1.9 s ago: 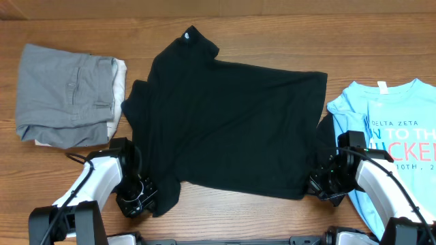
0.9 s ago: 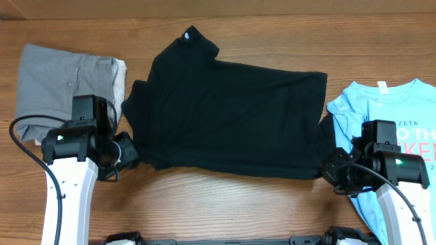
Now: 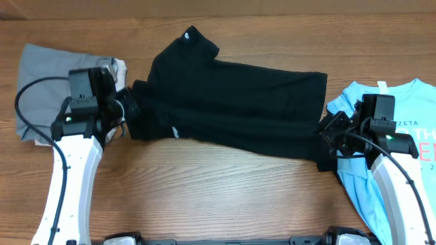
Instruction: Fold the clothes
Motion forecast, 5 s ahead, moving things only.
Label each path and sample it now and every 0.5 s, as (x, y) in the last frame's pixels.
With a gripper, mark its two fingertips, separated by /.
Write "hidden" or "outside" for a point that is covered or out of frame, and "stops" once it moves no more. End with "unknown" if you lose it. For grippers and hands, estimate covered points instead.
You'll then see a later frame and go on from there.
black T-shirt: (225, 101) (226, 101) (226, 101) (226, 101) (226, 101) (226, 101) (226, 101) (226, 101) (226, 101) (225, 107) (223, 116)
robot's left gripper: (135, 101)/(135, 101) (150, 90)/(151, 90) (147, 94)/(148, 93) (143, 103)/(160, 96) (160, 113)/(168, 110) (146, 51)/(166, 46) (146, 101)/(169, 96) (146, 128)/(170, 122) (137, 130)/(161, 125) (143, 149)/(143, 149) (136, 161)/(136, 161)
robot's right gripper: (322, 131)/(322, 131) (326, 124)/(326, 124) (318, 121)/(321, 124) (314, 126)/(325, 137) (314, 141)/(320, 146) (327, 65)/(339, 72) (309, 121)/(326, 132) (293, 144)/(307, 154) (297, 151)/(306, 158) (307, 165)/(308, 165) (321, 173)/(322, 174)

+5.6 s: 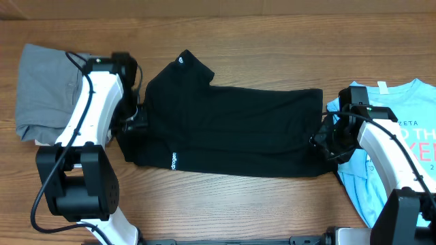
black T-shirt: (221, 127) (221, 127) (221, 127) (221, 127) (221, 128) (221, 128) (221, 129) (220, 128) (222, 134) (223, 139) (223, 142)
robot's left gripper: (128, 137)/(142, 135) (141, 110)/(159, 107) (152, 74)/(180, 71) (153, 52)/(181, 51) (163, 57)/(186, 56) (182, 59)/(197, 60) (189, 66)/(189, 66) (165, 55)/(165, 55) (162, 86)/(162, 86) (155, 109)/(155, 109) (148, 125)/(148, 125)
robot's right gripper: (313, 146)/(328, 156) (306, 109)/(323, 121) (305, 89)/(323, 101) (315, 93)/(317, 95) (322, 96)/(322, 96) (322, 108)/(322, 108) (322, 110)/(322, 110) (331, 97)/(331, 97) (336, 113)/(336, 113) (332, 120)/(332, 120) (331, 123)/(331, 123)

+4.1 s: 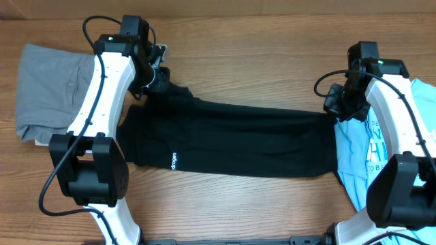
black T-shirt: (222, 136) (223, 140) (223, 143) stops
robot's left gripper: (161, 92)/(161, 92) (152, 113)/(152, 113) (148, 126)/(148, 126) (148, 132)/(148, 132) (143, 139)/(153, 140) (139, 136)/(157, 137) (171, 118)/(171, 118) (192, 150)/(192, 150) (176, 139)/(176, 139) (197, 156)/(198, 156) (184, 158)/(184, 158)
robot's right gripper: (336, 117)/(336, 117) (331, 122)/(331, 122) (331, 123)/(331, 123) (331, 134)/(333, 134) (325, 145)/(343, 151) (324, 142)/(345, 149) (320, 138)/(342, 146) (320, 138)/(341, 146) (338, 140)/(357, 151) stops

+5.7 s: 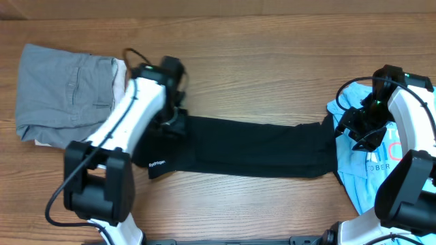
robot's left gripper: (170, 134)/(170, 134) (137, 134)/(137, 134) (129, 139)/(133, 138) (139, 136)/(150, 132) (140, 136)/(150, 133) (144, 135)/(144, 135) (134, 138)/(137, 136) (127, 120)/(138, 114) (121, 100)/(133, 95) (121, 101)/(133, 96) (142, 99)/(144, 98)
robot's right gripper: (336, 139)/(355, 150) (335, 138)/(355, 149) (334, 133)/(361, 149) (324, 148)/(339, 159) (313, 145)/(323, 154) (319, 155)/(319, 156) (319, 157)/(325, 163) (322, 143)/(337, 158) (319, 143)/(334, 155) (312, 152)/(328, 164) (323, 129)/(336, 138)

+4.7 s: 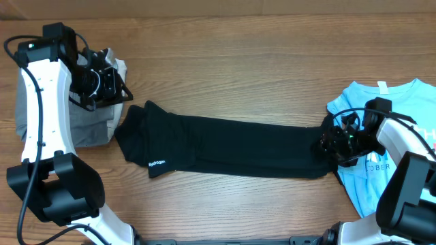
black T-shirt: (222, 144) (222, 144) (222, 144) (218, 141) (214, 138) (215, 138) (215, 138) (214, 138) (215, 138) (222, 137) (238, 134)
robot's left gripper: (125, 100)/(132, 97) (146, 104)/(151, 104) (155, 139)/(155, 139) (142, 144)/(143, 144) (132, 144)/(132, 144) (132, 135)/(138, 132) (115, 101)/(131, 97) (113, 99)/(130, 95) (114, 102)/(130, 98) stops
robot's right gripper: (313, 148)/(326, 158) (329, 132)/(336, 137) (315, 158)/(315, 159) (309, 138)/(310, 139) (299, 122)/(303, 126) (320, 111)/(331, 119) (309, 120)/(322, 127) (294, 132)/(307, 136) (299, 122)/(317, 130) (299, 123)/(311, 129) (316, 127)/(317, 128)

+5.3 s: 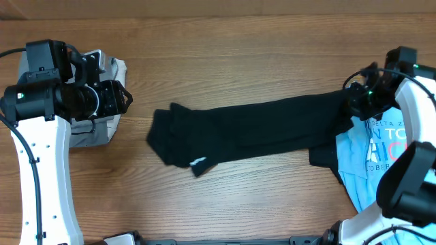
black T-shirt: (248, 132) (237, 133) (221, 134) (219, 134) (219, 134) (219, 134) (217, 134) (215, 135) (216, 137) (216, 140) (217, 142)
robot's left gripper: (115, 102)/(131, 98) (114, 101)/(131, 97) (114, 101)/(131, 97) (114, 103)/(131, 98) (114, 102)/(132, 98) (114, 101)/(131, 97) (114, 101)/(132, 97) (112, 120)/(141, 111) (131, 142)/(158, 132) (155, 137)/(163, 134) (161, 165)/(161, 165)
robot's right gripper: (343, 111)/(343, 112) (309, 117)/(310, 117) (259, 128)/(260, 128) (245, 128)/(247, 128) (239, 136)/(264, 131) (264, 128)/(264, 128) (205, 124)/(205, 124) (246, 140)/(246, 140) (241, 141)/(241, 141) (233, 146)/(233, 146) (231, 141)/(231, 141)

